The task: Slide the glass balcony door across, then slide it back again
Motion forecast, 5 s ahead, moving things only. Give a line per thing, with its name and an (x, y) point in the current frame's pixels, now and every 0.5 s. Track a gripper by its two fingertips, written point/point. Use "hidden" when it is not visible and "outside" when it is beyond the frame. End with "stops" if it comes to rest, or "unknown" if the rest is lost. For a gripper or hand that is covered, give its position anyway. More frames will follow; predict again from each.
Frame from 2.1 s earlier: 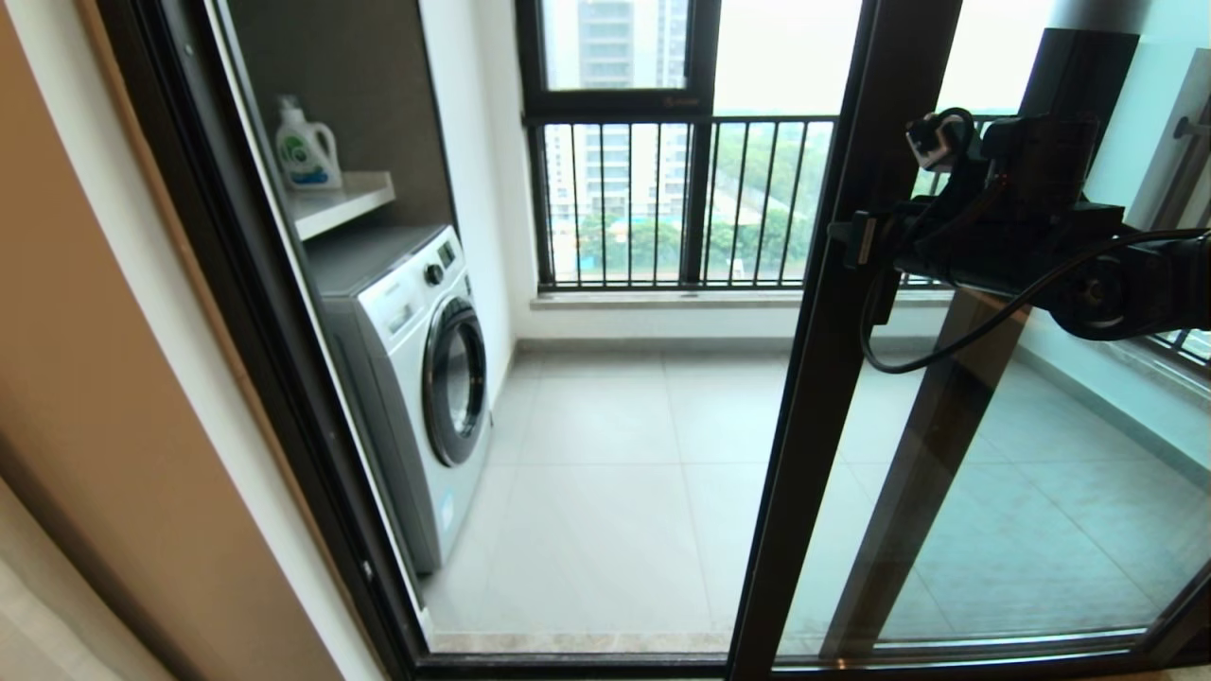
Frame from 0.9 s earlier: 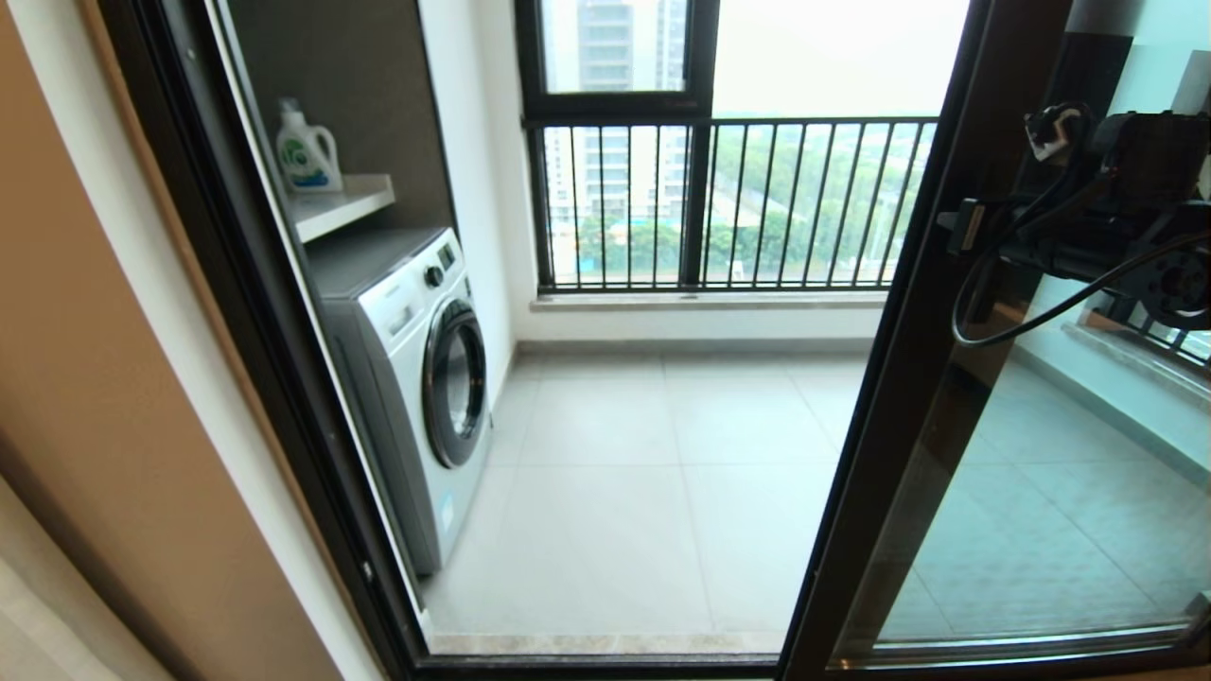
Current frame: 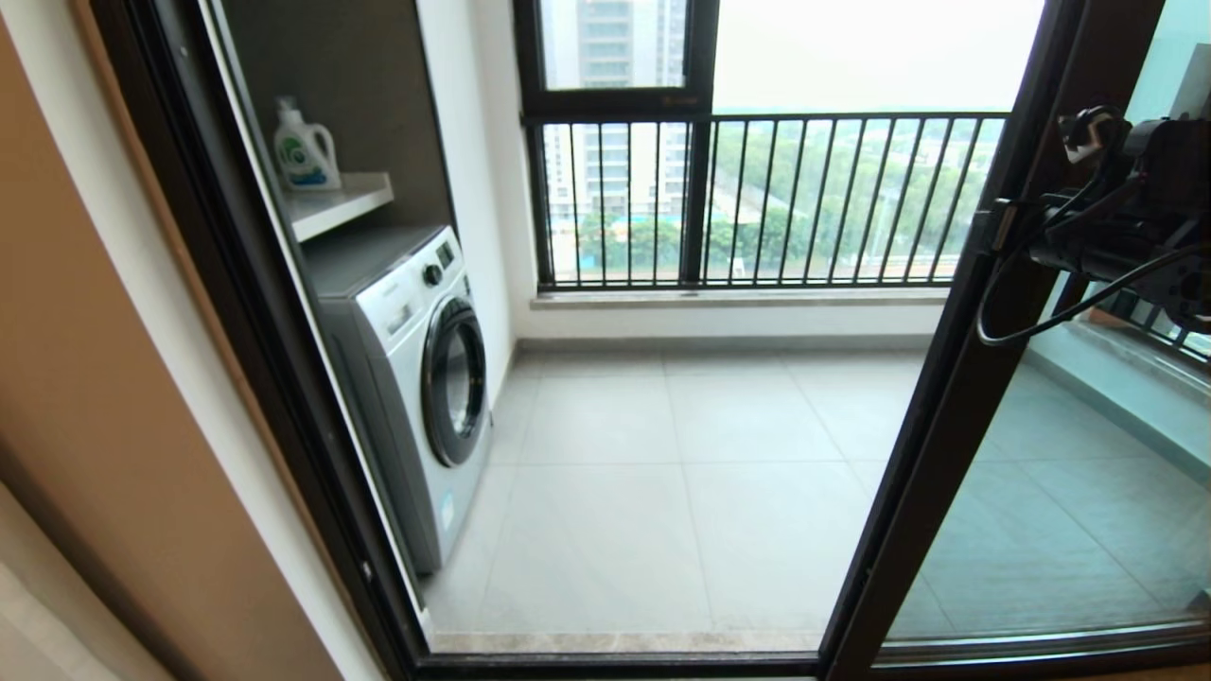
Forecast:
black robot gripper: (976, 219)/(984, 214) (957, 219)/(964, 214) (972, 221)/(979, 215) (988, 221)/(996, 216) (1001, 221)/(1009, 216) (1005, 223)/(1013, 217) (1011, 221)/(1018, 215) outside outside outside outside

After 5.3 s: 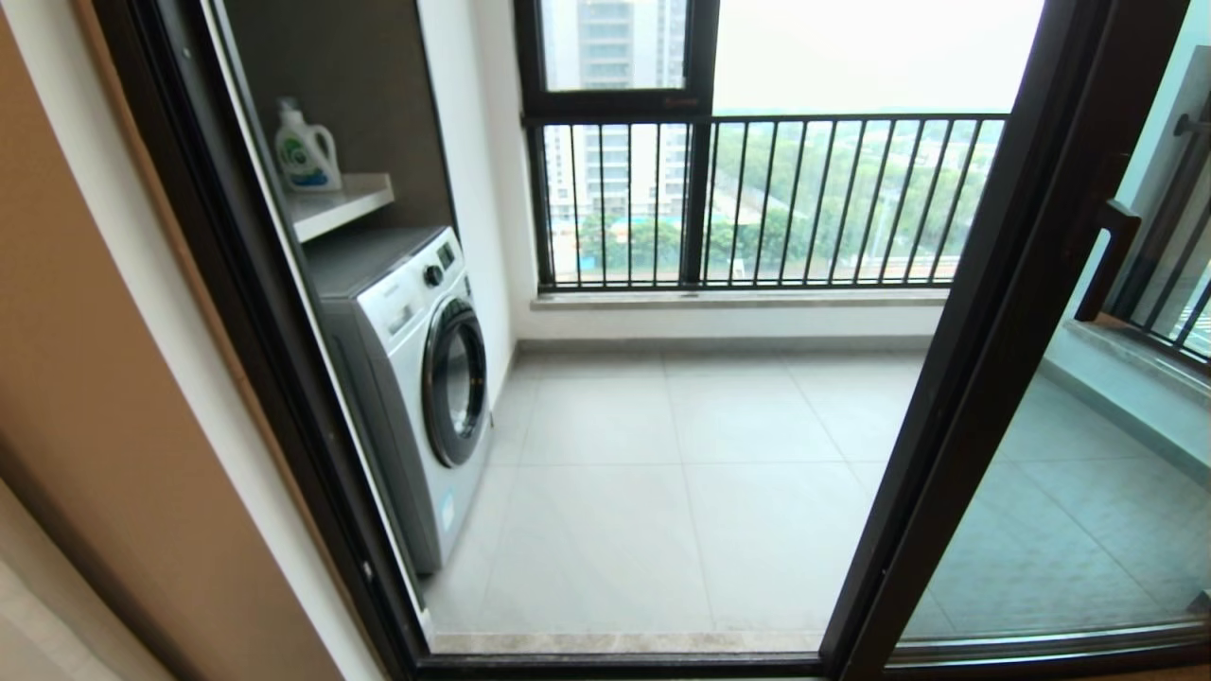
black robot gripper: outside outside (1147, 248)/(1154, 242) (1109, 232)/(1117, 226) (1096, 227)/(1104, 221) (1093, 224)/(1100, 219) (1114, 232)/(1122, 227) (1138, 245)/(1146, 239) (1127, 243)/(1135, 237) (1116, 241)/(1124, 235) (1110, 240)/(1118, 235)

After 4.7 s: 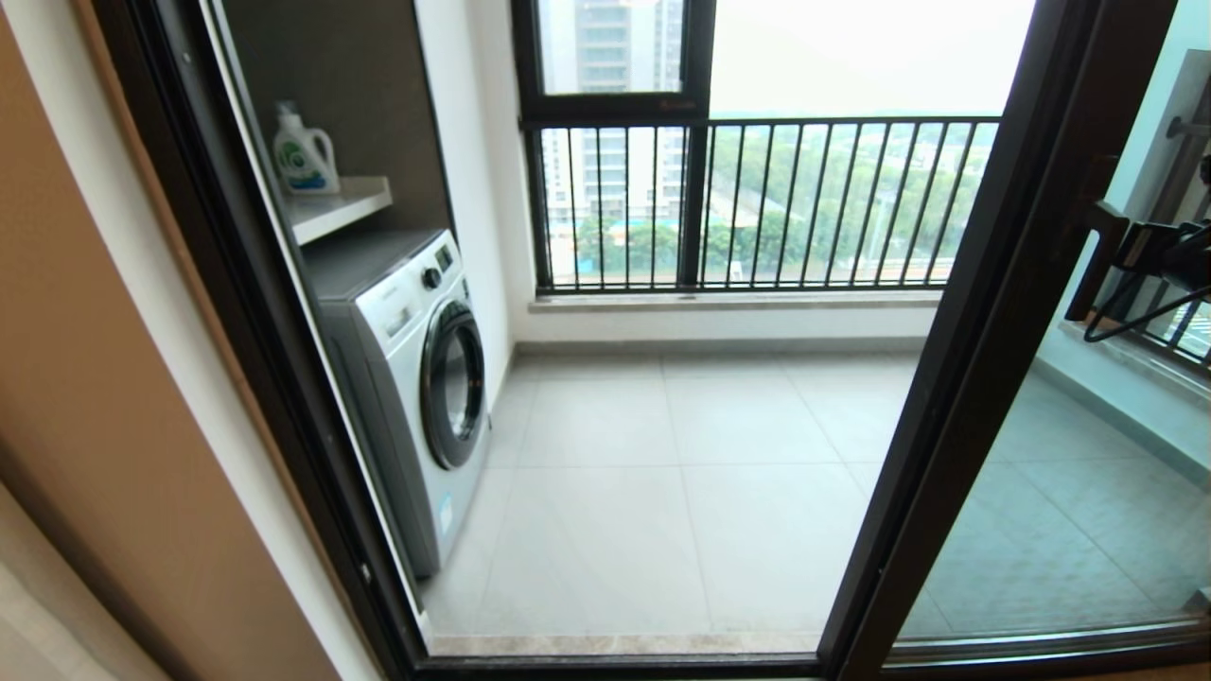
black-framed sliding glass door: (1080, 399) (1079, 398) (1073, 393) (1068, 390) (1059, 384) (1039, 374) (1020, 367) stops
black robot gripper: (1113, 240)/(1120, 235) (1108, 240)/(1115, 235) (1094, 240)/(1102, 235) (1082, 240)/(1090, 235) (1052, 237)/(1060, 232) (998, 235)/(1006, 229) (953, 237)/(960, 232) (929, 240)/(936, 234) (929, 242)/(936, 236) (951, 253)/(958, 247) (954, 248)/(962, 242)

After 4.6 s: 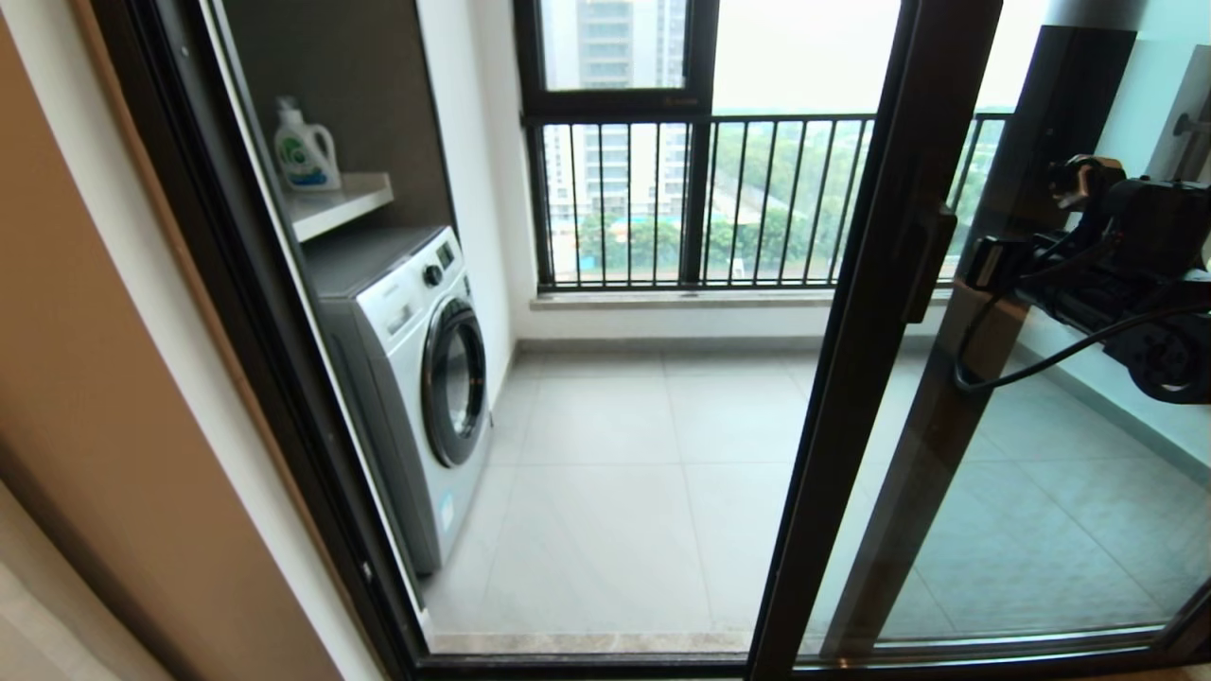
black-framed sliding glass door: (1012, 363) (1012, 363) (1012, 363) (1012, 363) (1008, 362) (999, 358) (980, 354) (959, 347) (941, 342) (932, 339) (924, 337)
black robot gripper: (956, 255)/(963, 250) (954, 246)/(961, 240) (952, 236)/(959, 231) (921, 235)/(929, 229) (911, 234)/(919, 228) (887, 235)/(895, 229) (846, 240)/(853, 235) (793, 255)/(801, 249) (751, 261)/(759, 255) (726, 271)/(733, 266) (700, 282)/(708, 277)

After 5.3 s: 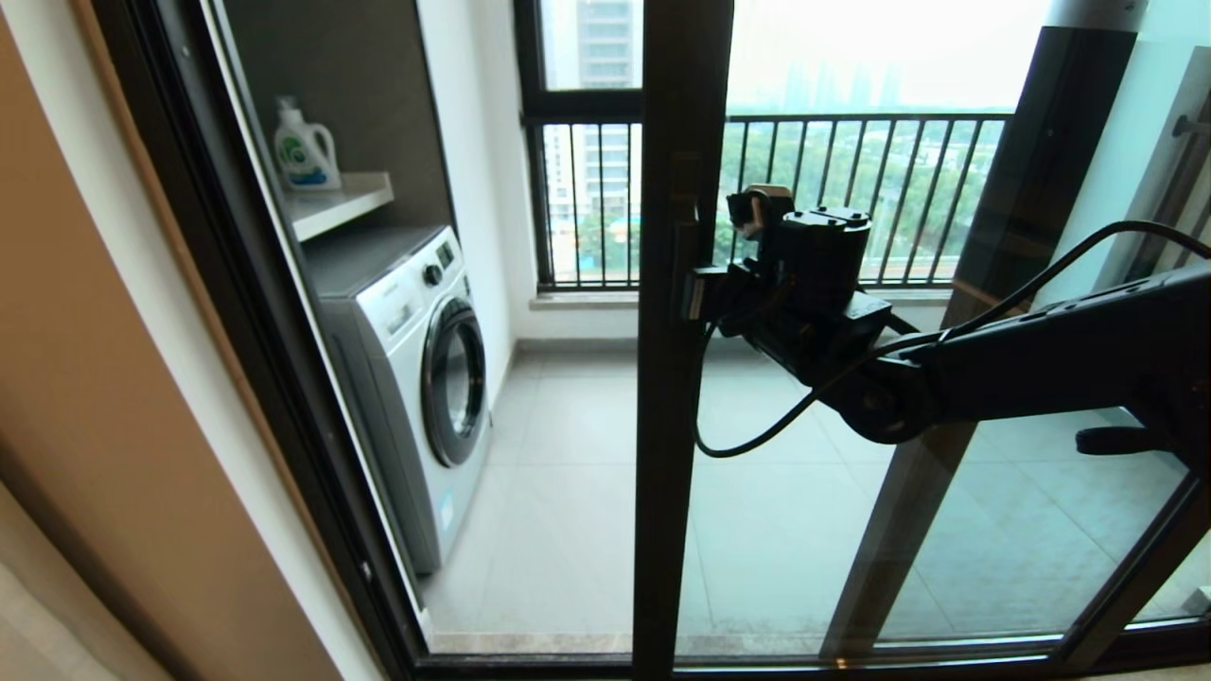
black robot gripper: (683, 289)/(691, 284) (741, 265)/(749, 258) (767, 248)/(775, 240) (737, 248)/(744, 241) (725, 238)/(732, 230) (732, 229)/(739, 222) (770, 216)/(777, 208) (814, 206)/(822, 198) (842, 196)/(850, 188) (837, 142)/(845, 135) (803, 144)/(811, 136)

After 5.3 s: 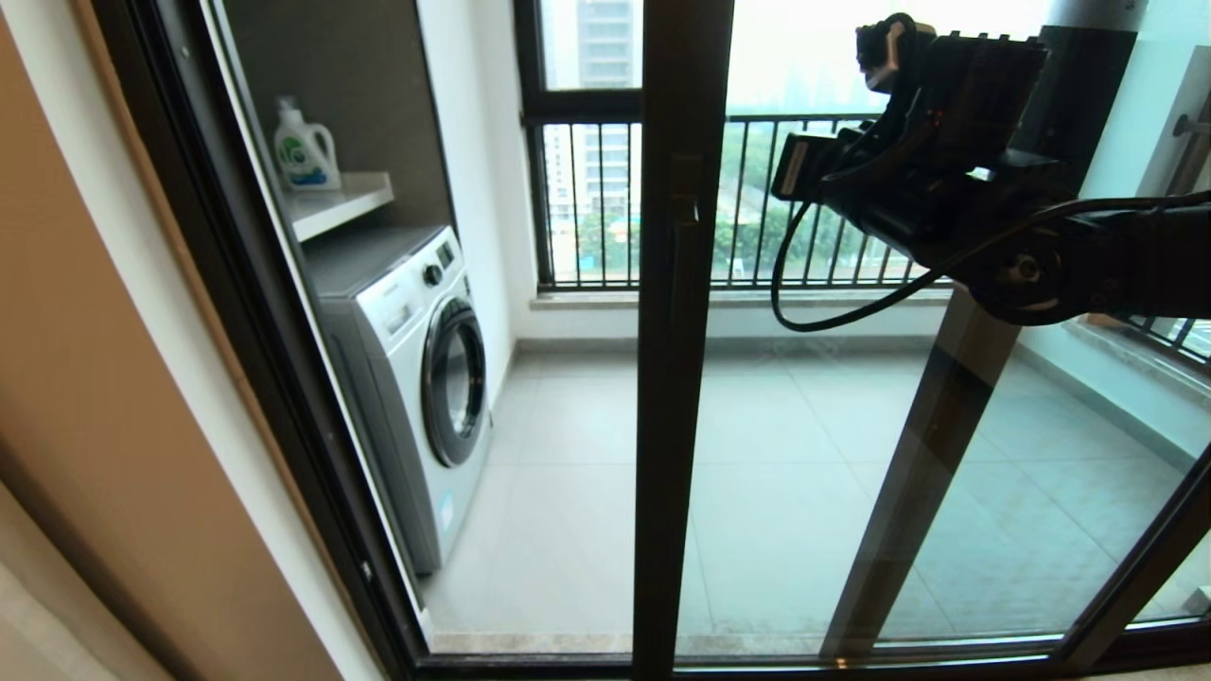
black-framed sliding glass door: (918, 335) (918, 335) (918, 335) (916, 335) (912, 335) (895, 330) (878, 326) (867, 324) (856, 321) stops
black robot gripper: (774, 168)/(781, 161) (730, 209)/(737, 202) (696, 206)/(704, 199) (686, 214)/(694, 206) (679, 210)/(687, 202) (641, 225)/(649, 217) (603, 240)/(611, 233) (726, 211)/(735, 203) (873, 175)/(884, 167) (991, 146)/(1003, 138) outside

